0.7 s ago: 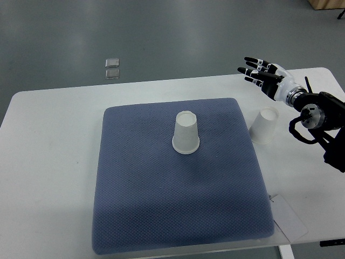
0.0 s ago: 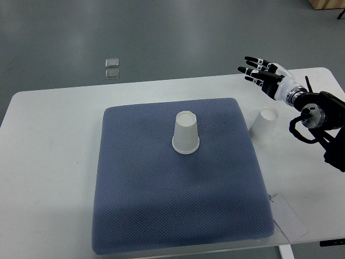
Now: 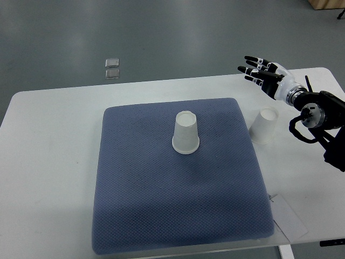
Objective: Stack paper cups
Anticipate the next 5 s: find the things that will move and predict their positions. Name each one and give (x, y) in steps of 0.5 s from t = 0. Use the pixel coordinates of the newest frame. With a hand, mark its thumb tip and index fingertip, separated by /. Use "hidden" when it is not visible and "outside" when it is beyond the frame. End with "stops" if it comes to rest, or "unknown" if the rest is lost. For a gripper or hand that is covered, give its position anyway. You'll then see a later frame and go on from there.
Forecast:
white paper cup: (264, 126) (264, 126) (264, 126) (264, 126) (264, 126) (264, 126) (264, 126) (264, 126) (264, 126) (265, 125) (255, 94)
five-fingered robot hand: (252, 73)/(245, 57) (251, 73)/(244, 56) (250, 72)/(242, 56) (242, 69)/(233, 50) (241, 72)/(236, 52) (248, 86)/(245, 65) (258, 102)/(250, 82) (267, 119)/(255, 100) (272, 127)/(258, 109) (272, 130)/(258, 113) (261, 99)/(249, 82)

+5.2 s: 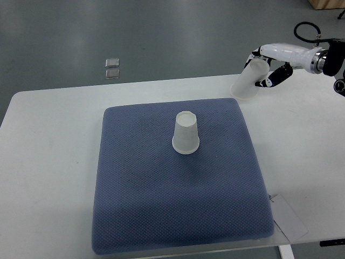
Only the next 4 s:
white paper cup: (250, 79) (207, 74) (200, 87) (192, 100) (187, 111) (186, 122) (186, 129) stops
five-fingered robot hand: (256, 84)/(245, 67) (216, 78)/(199, 61) (208, 91)/(191, 75) (201, 103)/(183, 89) (197, 110)/(178, 97) (203, 109)/(181, 93) (216, 94)/(201, 75) (228, 70)/(229, 51) (222, 69)/(227, 54)

